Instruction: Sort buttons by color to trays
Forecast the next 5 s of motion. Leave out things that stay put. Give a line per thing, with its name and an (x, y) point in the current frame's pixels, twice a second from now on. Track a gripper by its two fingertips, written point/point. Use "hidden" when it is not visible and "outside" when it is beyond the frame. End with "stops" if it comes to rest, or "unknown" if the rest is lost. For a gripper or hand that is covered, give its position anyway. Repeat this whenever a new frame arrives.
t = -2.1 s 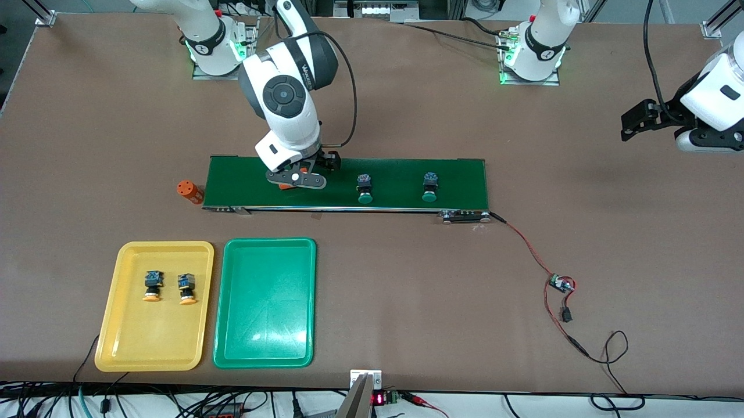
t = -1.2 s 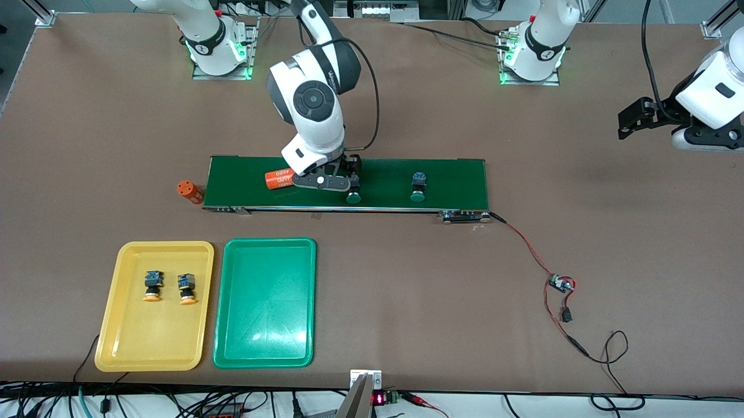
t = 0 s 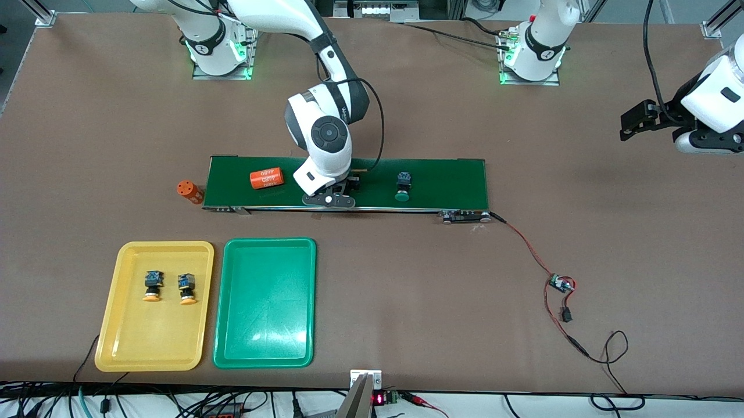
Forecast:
green push button: (403, 187) (396, 187) (390, 187) (384, 187) (378, 186) (371, 186) hidden hidden hidden hidden hidden
orange cylinder: (266, 178) (259, 178) hidden hidden (239, 178) (235, 177) (228, 176) (222, 176) (216, 176) (210, 176) (202, 176)
robot's right gripper: (318, 187)/(346, 190) (324, 192)/(337, 194) (275, 234)/(289, 238) (240, 274)/(255, 276) (238, 284)/(261, 286) (283, 244)/(318, 246) (332, 201)/(364, 205) (328, 186)/(361, 190) (330, 184)/(361, 188) (336, 188)/(355, 190) (339, 193)/(353, 195)

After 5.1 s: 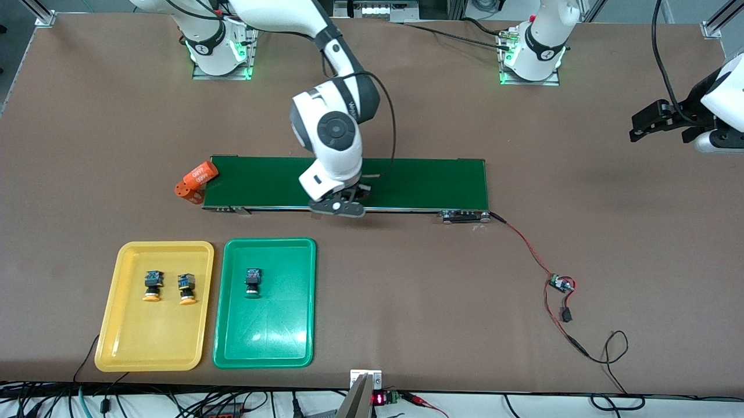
orange cylinder: (200, 175) (186, 165) (163, 157) (143, 152) (129, 149) (120, 147) (114, 145) stops
orange cylinder: (189, 193) (172, 207) (166, 205) stops
robot's right gripper: (337, 198)/(351, 200) (268, 249)/(282, 252) (264, 276)/(277, 279) (249, 285)/(274, 289) (221, 256)/(257, 262) (124, 242)/(166, 245) (83, 217)/(128, 217) (58, 172)/(102, 171) (58, 167)/(103, 166) (54, 158)/(98, 159) (49, 159)/(95, 160)

